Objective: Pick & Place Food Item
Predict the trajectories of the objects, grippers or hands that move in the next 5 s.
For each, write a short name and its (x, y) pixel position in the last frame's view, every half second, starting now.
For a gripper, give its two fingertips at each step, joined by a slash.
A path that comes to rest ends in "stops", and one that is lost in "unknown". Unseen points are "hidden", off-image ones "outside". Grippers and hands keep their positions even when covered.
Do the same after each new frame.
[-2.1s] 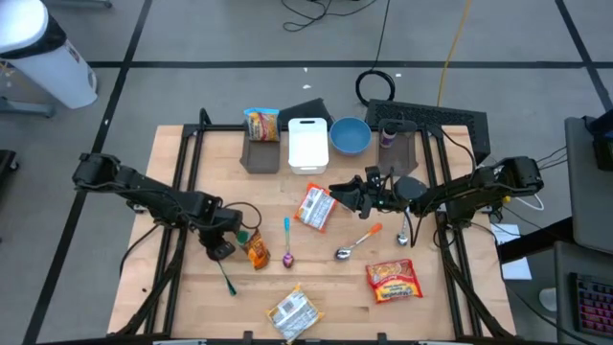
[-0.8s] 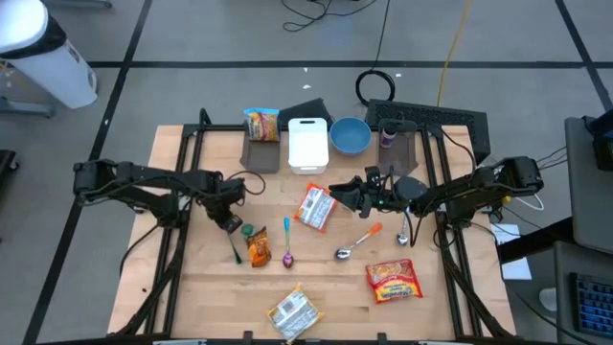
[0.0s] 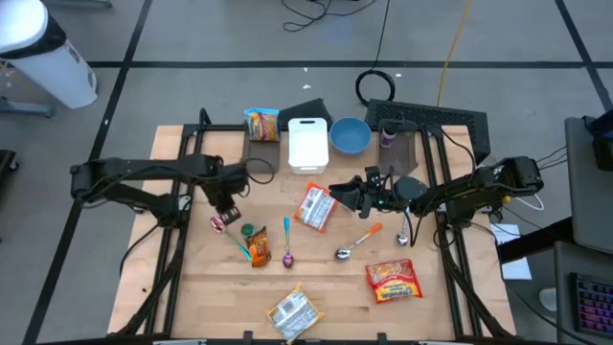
robot's left gripper: (226, 211)/(227, 212) (205, 196)/(214, 201) (204, 200)/(215, 207) (207, 206)/(216, 213) (210, 208)/(217, 216) (207, 210)/(215, 217) (217, 198)/(227, 202) (213, 196)/(225, 196) (224, 213)/(235, 212) (229, 235)/(239, 233) (225, 218)/(235, 215)
robot's right gripper: (330, 193)/(329, 188) (330, 193)/(329, 187) (330, 193)/(329, 188) (330, 195)/(328, 190) (330, 195)/(329, 189) (330, 194)/(329, 189) (329, 195)/(329, 189) (329, 196)/(328, 190) (329, 200)/(328, 194) (330, 206)/(327, 201) (331, 209)/(327, 204)

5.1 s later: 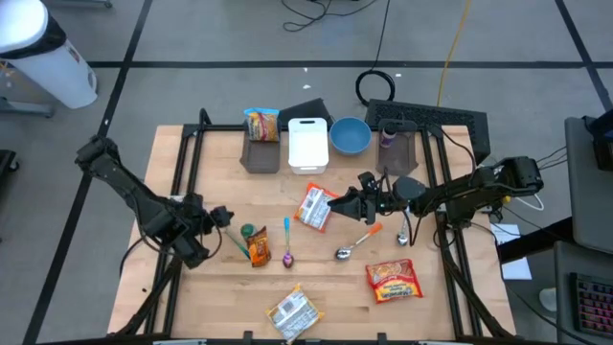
robot's left gripper: (222, 216)/(233, 213) (215, 207)/(226, 203) (221, 219)/(233, 218) (229, 234)/(239, 228) (207, 235)/(219, 227) (205, 230)/(218, 222) (208, 228)/(219, 220) (209, 227)/(221, 220) (214, 223)/(219, 220) (219, 217)/(220, 217) (216, 216)/(220, 215)
robot's right gripper: (331, 208)/(327, 204) (331, 192)/(328, 188) (333, 193)/(329, 190) (344, 210)/(336, 209) (345, 214)/(337, 213) (343, 202)/(335, 202) stops

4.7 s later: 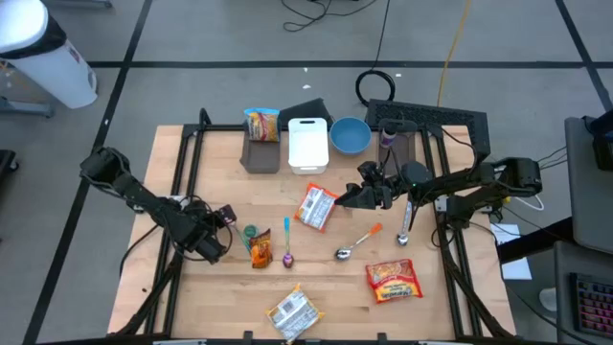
brown and orange snack packet: (261, 249) (261, 249) (261, 249) (267, 254) (274, 258) stops
robot's left gripper: (217, 218)/(221, 216) (217, 214)/(221, 212) (219, 212)/(223, 210) (221, 211)/(225, 210) (225, 210)/(225, 210) (223, 216)/(223, 216) (223, 210)/(224, 210) (222, 213)/(224, 213) (224, 219)/(226, 219) (225, 213)/(235, 215) (220, 198)/(231, 201)

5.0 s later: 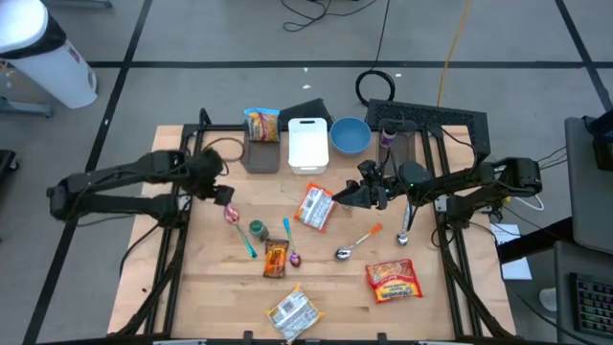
iridescent spoon with green handle: (240, 232) (240, 232) (240, 232) (240, 232) (240, 232) (240, 232) (242, 234) (231, 241) (221, 240) (218, 224) (223, 200)
robot's left gripper: (220, 198)/(231, 201) (217, 197)/(226, 203) (222, 202)/(229, 208) (226, 207)/(233, 212) (224, 208)/(232, 214) (221, 215)/(230, 221) (226, 215)/(231, 218) (228, 216)/(229, 216) (225, 216)/(226, 216) (219, 197)/(219, 198) (220, 172)/(220, 173)

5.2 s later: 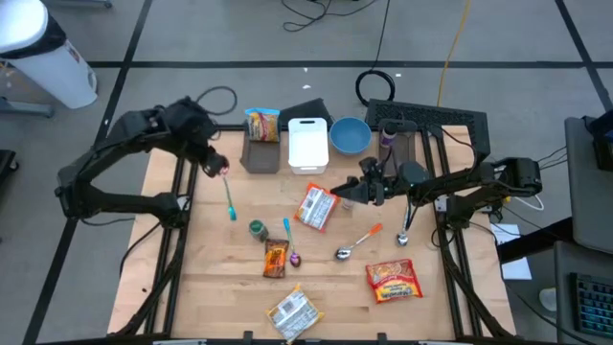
iridescent spoon with green handle: (227, 190) (258, 185) (290, 180) (298, 178) (299, 176) (301, 174) (302, 172) (304, 171) (304, 167) (307, 157) (313, 144)
robot's left gripper: (222, 159)/(223, 159) (256, 146)/(256, 146) (287, 146)/(287, 146) (290, 146)/(290, 147) (290, 144)/(290, 144) (292, 141)/(292, 141) (292, 141)/(292, 142) (292, 139)/(294, 143) (289, 128)/(295, 138) (288, 128)/(294, 139) (288, 136)/(295, 149)
robot's right gripper: (336, 193)/(331, 191) (321, 200)/(317, 194) (314, 197)/(312, 192) (309, 196)/(307, 191) (309, 200)/(307, 196) (308, 201)/(308, 199) (308, 200)/(308, 200) (308, 198)/(308, 198) (308, 194)/(308, 194) (308, 187)/(308, 187) (312, 172)/(312, 172)

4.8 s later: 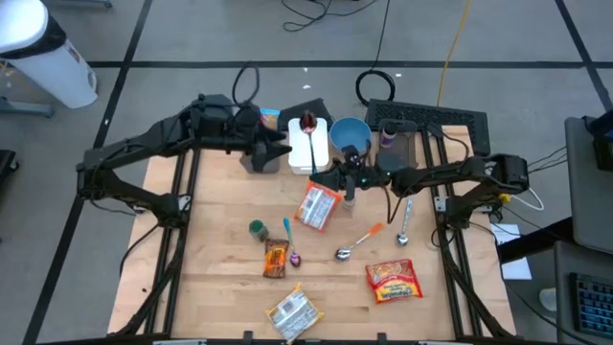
robot's left gripper: (288, 136)/(293, 148) (304, 144)/(309, 155) (307, 157)/(309, 164) (310, 159)/(313, 166) (317, 163)/(320, 172) (318, 164)/(321, 170) (318, 167)/(320, 170) stops

